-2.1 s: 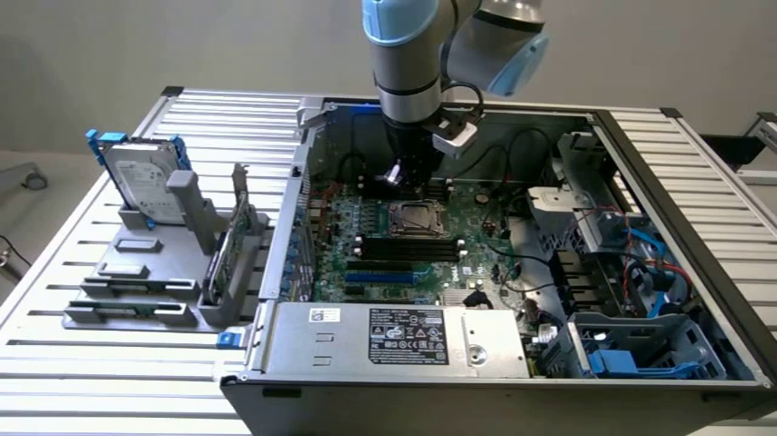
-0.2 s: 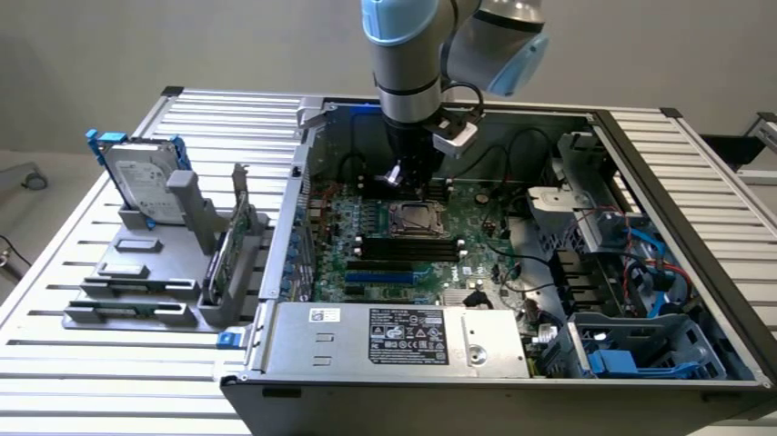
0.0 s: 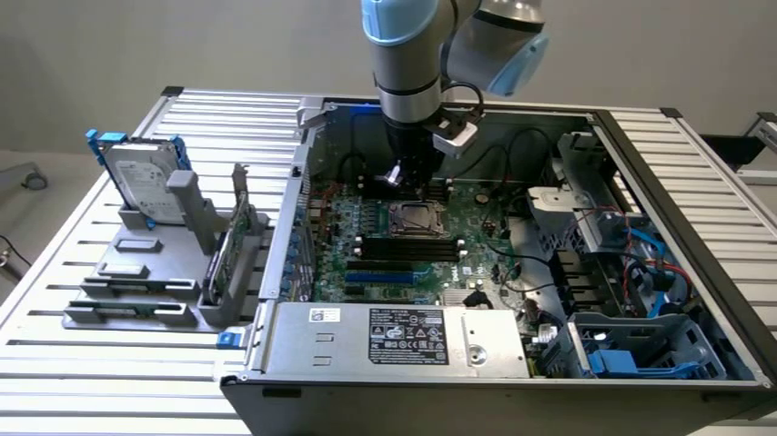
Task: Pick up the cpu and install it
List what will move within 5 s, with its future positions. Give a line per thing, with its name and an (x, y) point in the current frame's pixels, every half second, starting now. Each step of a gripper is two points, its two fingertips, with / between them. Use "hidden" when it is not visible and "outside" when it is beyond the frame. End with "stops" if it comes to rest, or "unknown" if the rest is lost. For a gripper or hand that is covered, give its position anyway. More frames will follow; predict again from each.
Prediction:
gripper: (423, 196)/(424, 196) (424, 196)/(424, 196) (422, 196)/(422, 196) (421, 196)/(421, 196) (420, 195)/(421, 194) (420, 194)/(420, 194) (420, 194)/(420, 194) (420, 194)/(420, 194) (418, 193)/(418, 193) (414, 191)/(414, 191) (408, 189)/(409, 189)

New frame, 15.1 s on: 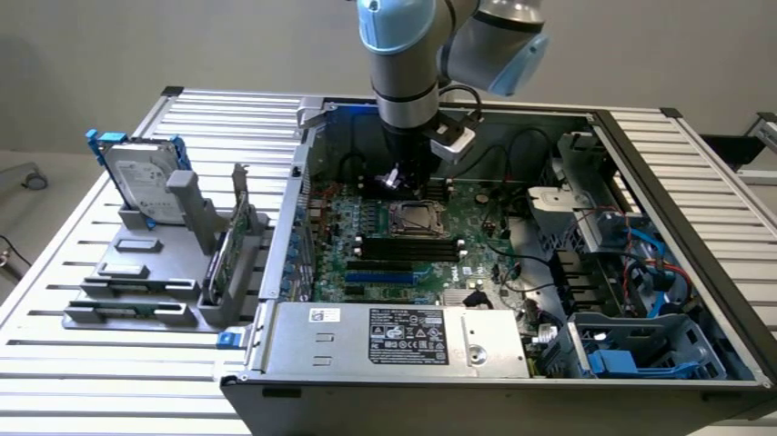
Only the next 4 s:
gripper: (422, 197)/(422, 196) (421, 196)/(421, 196) (417, 193)/(417, 193) (412, 189)/(412, 189) (405, 185)/(405, 185) (400, 186)/(401, 185) stops

